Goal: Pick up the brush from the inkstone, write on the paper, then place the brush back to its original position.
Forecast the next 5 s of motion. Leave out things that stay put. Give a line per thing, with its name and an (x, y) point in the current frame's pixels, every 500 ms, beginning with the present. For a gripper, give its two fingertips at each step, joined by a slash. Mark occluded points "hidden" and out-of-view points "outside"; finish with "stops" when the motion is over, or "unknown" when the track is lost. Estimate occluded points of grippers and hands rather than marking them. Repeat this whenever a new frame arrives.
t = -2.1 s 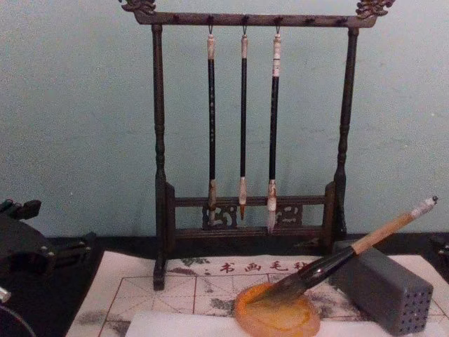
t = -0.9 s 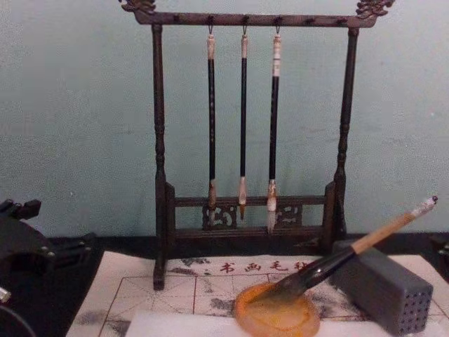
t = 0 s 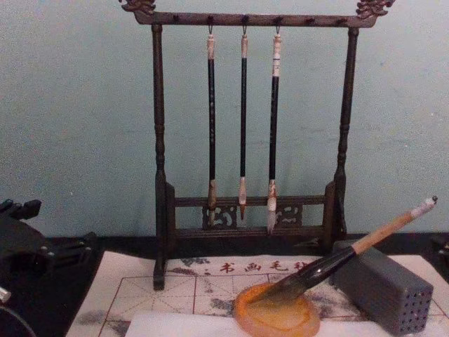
right gripper: (434, 247)/(448, 219) (425, 240)/(448, 218) (406, 220)/(447, 217) (390, 204)/(439, 214) (378, 200)/(424, 211) (366, 197)/(410, 208) (366, 198)/(408, 208) (367, 200)/(407, 208) (370, 205)/(404, 209) (376, 213)/(396, 210) (378, 213)/(393, 208)

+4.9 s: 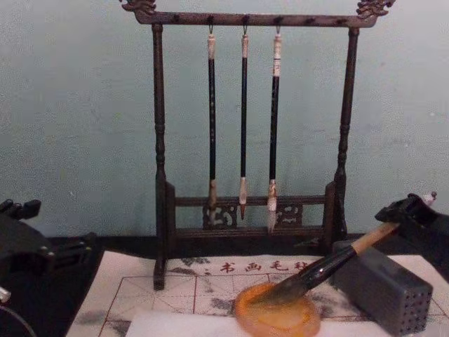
large calligraphy brush with wooden handle: (342, 253) (347, 241) (351, 227) (349, 205) (347, 183) (317, 193) (287, 202) (257, 212) (233, 216) (222, 222) (225, 225)
right gripper: (377, 216)/(392, 211) (380, 201)/(394, 196) (380, 183)/(394, 179) (374, 157)/(388, 154) (367, 130)/(381, 128) (330, 136)/(345, 134) (294, 143)/(308, 140) (257, 150)/(272, 145) (232, 154)/(247, 150) (220, 161)/(235, 156) (221, 167)/(236, 161)

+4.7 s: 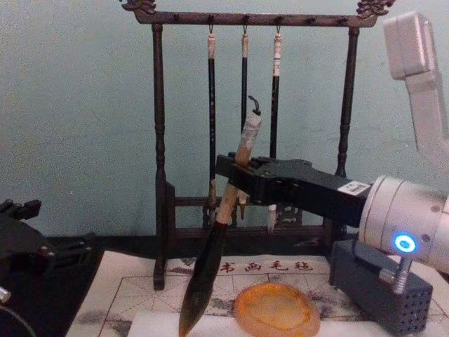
large calligraphy brush with wooden handle: (220, 225) (229, 225) (245, 223) (254, 207) (279, 190) (330, 170) (344, 206) (341, 218) (337, 229) (338, 237) (341, 243)
right gripper: (217, 165)/(232, 159) (224, 168)/(239, 161) (238, 166)/(253, 159) (247, 150)/(262, 144) (280, 132)/(294, 128) (348, 110)/(360, 110) (363, 150)/(377, 150) (368, 168)/(382, 165) (365, 181)/(379, 177) (367, 189)/(382, 185) (371, 196)/(387, 192)

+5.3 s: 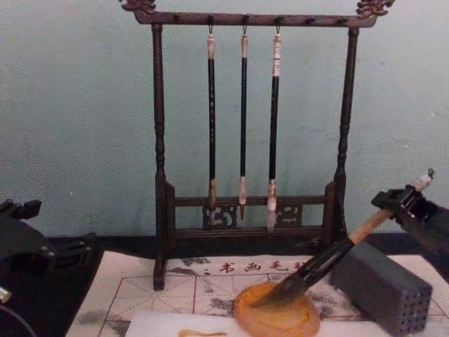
large calligraphy brush with wooden handle: (342, 246) (343, 248) (344, 249) (345, 252) (347, 255) stops
right gripper: (374, 201)/(389, 197) (370, 196)/(396, 197) (366, 191)/(403, 197) (362, 186)/(405, 197) (361, 185)/(406, 197) (366, 191)/(411, 204) (379, 194)/(425, 207) (394, 201)/(443, 212) (387, 221)/(444, 223) (378, 239)/(439, 238) (377, 249)/(437, 252)

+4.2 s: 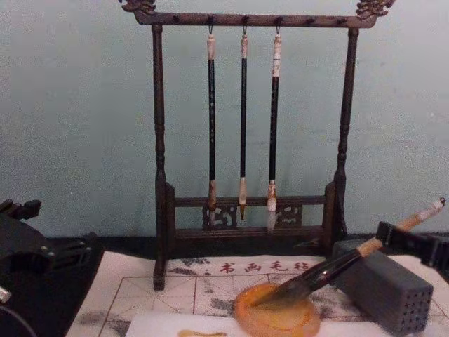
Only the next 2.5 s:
right gripper: (379, 232)/(441, 229) (378, 243)/(438, 243) (377, 253)/(436, 258) (376, 264)/(434, 272) stops

